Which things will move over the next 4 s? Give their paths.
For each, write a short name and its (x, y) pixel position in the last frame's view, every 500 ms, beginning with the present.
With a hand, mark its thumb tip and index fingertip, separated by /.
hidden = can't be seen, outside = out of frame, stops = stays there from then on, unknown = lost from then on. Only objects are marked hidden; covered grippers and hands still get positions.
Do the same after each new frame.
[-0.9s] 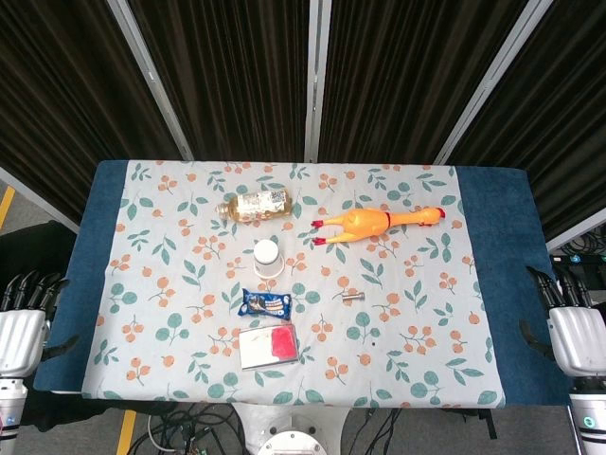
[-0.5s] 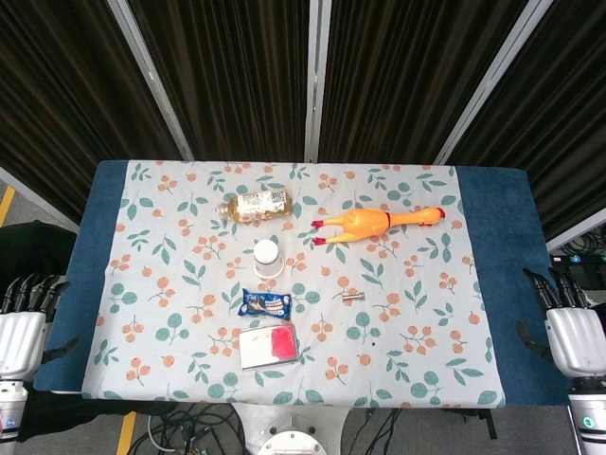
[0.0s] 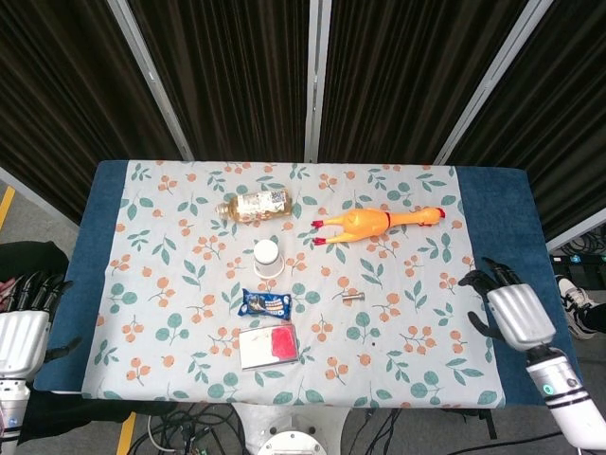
right robot hand: (470, 313)/(459, 283) (395, 298)/(380, 278) (359, 300)/(346, 287) (349, 304)/(339, 293) (346, 302)/(339, 294) (347, 298)/(341, 293) (356, 293)/(351, 288) (361, 290)/(355, 285) (361, 291)/(350, 279)

